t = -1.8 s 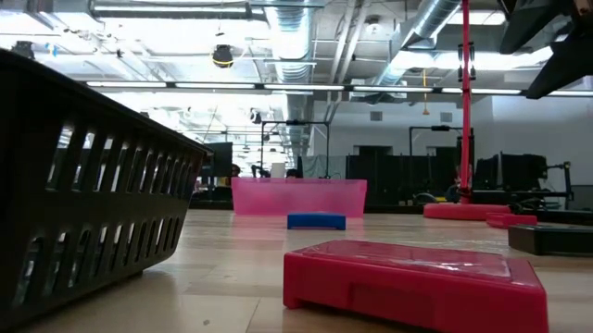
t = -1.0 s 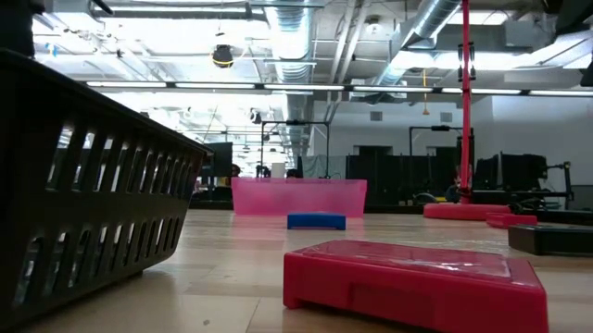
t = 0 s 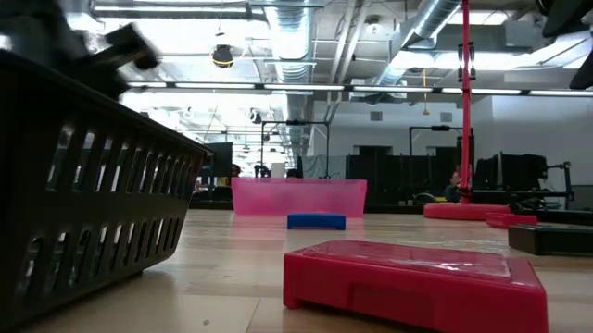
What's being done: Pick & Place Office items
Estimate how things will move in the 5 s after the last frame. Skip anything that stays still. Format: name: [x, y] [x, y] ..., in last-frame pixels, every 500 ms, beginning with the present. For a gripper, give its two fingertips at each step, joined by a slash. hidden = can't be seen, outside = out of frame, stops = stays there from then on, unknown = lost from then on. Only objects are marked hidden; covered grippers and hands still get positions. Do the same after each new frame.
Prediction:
small clear plastic item with beige end: hidden [278, 87] [298, 123] [305, 152] hidden hidden hidden hidden hidden hidden hidden
robot's left gripper: [79, 168]/[103, 158] [287, 93]/[294, 78] [299, 135]/[308, 127] [306, 167]/[317, 161] [303, 178]/[315, 172] [301, 161]/[319, 152] [229, 103]/[231, 97] [141, 166]/[159, 170] [142, 183]/[171, 182] [130, 185]/[152, 180] [135, 207]/[150, 198]
robot's right gripper: [555, 26]/[581, 76] [544, 39]/[578, 84] [516, 39]/[557, 81] [509, 42]/[550, 84] [509, 42]/[550, 83] [509, 42]/[550, 83] [499, 38]/[536, 79] [494, 32]/[529, 75] [491, 21]/[526, 68] [488, 21]/[523, 67] [487, 17]/[523, 64]

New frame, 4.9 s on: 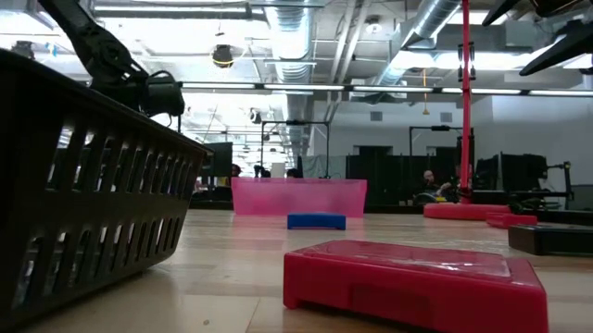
robot's left gripper: [137, 206]/[152, 197] [141, 213]/[155, 204] [141, 214]/[150, 209] [174, 198]/[178, 194] [192, 170]/[193, 170] [205, 180]/[209, 175] [194, 177]/[200, 175] [191, 182]/[198, 179] [182, 185]/[206, 176] [177, 201]/[206, 193] [164, 212]/[193, 205]
robot's right gripper: [487, 17]/[523, 64] [487, 18]/[524, 64] [489, 15]/[527, 62] [489, 15]/[526, 62] [489, 16]/[525, 63] [490, 6]/[527, 56] outside/[535, 47] outside/[533, 35] outside/[539, 23] outside/[543, 10] outside/[536, 8]

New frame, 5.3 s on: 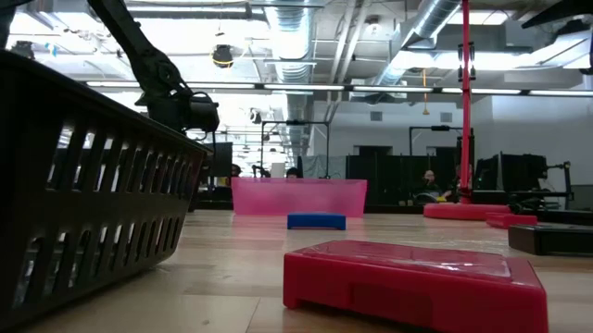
black stamp pad case: [174, 206] hidden hidden hidden hidden [114, 65] [87, 41] [83, 38] [59, 85] [62, 222] [65, 248]
robot's left gripper: [165, 212]/[189, 206] [168, 212]/[185, 207] [176, 210]/[183, 208] [186, 177]/[190, 175] [209, 133]/[214, 130] [65, 51]/[77, 45] outside [29, 13]/outside outside [19, 53]/outside [263, 62]/[274, 18]
robot's right gripper: outside/[527, 12] outside/[528, 12] outside/[528, 13] outside/[524, 10] outside/[527, 14] outside outside outside outside outside outside

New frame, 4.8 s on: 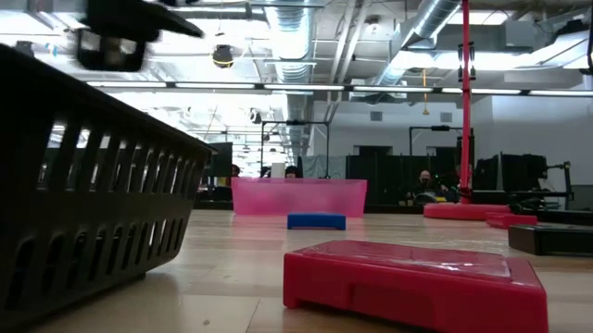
blue stamp pad case: [316, 221] [316, 221] [316, 221] [316, 221] [318, 216] [326, 189] [315, 112] [221, 29] hidden [61, 139] [74, 159]
robot's left gripper: [199, 28]/outside [307, 86]/[306, 58] [316, 174]/[317, 170] [307, 212]/[308, 216] [296, 225]/[298, 228] [300, 221]/[303, 221] [311, 121]/[316, 109] [227, 39]/[224, 5] outside outside outside

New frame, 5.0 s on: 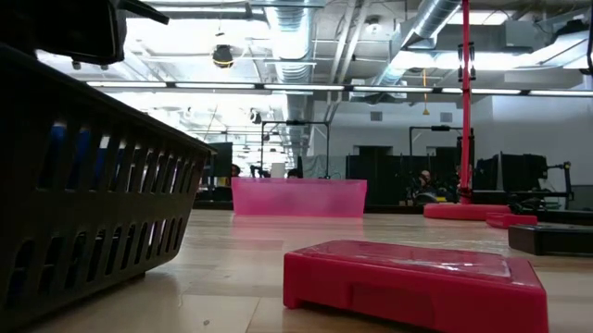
blue stamp pad case: [74, 159] [69, 191] [67, 208] stops
red stamp pad case: [414, 286] [414, 286] [414, 286] [414, 286] [414, 286] [424, 291] [439, 300] [429, 301] [429, 301] [444, 295] [459, 289]
robot's left gripper: outside outside [172, 12]/outside [231, 8]/outside [215, 6]/outside [214, 11]/outside [215, 7]/outside stops
robot's right gripper: outside outside outside outside/[421, 7] outside/[355, 55] [346, 144]/[409, 195] [449, 242]/[490, 246] [324, 50]/[431, 157] [311, 228]/[433, 253] [348, 330]/[457, 300] [403, 323]/[459, 298]

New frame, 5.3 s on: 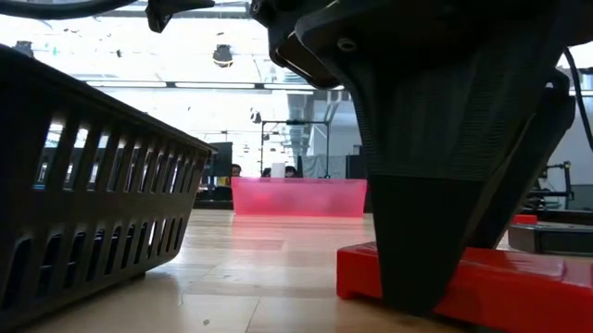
red stamp pad case: [468, 286] hidden hidden [85, 45] [81, 110] [57, 180] hidden hidden hidden hidden hidden
black stamp pad case: [559, 240] [559, 240] [559, 240] [559, 240] [559, 240] [559, 240] [559, 240] [559, 240] [557, 239] [551, 235] [538, 219]
robot's left gripper: [215, 3]/outside [215, 3]/outside [197, 22]/outside [170, 29]/[168, 3] [162, 55]/[158, 28] [159, 57]/[150, 29] [160, 97]/[154, 75] [162, 127]/[160, 111] [161, 141]/[159, 128] stops
robot's right gripper: [407, 306]/[441, 292] [297, 88]/[343, 117] outside [39, 24]/[115, 85] [61, 41]/[138, 99] [96, 11]/[193, 87] [417, 13]/[459, 41] outside/[569, 128] outside/[575, 207] outside [590, 230]/[560, 231]

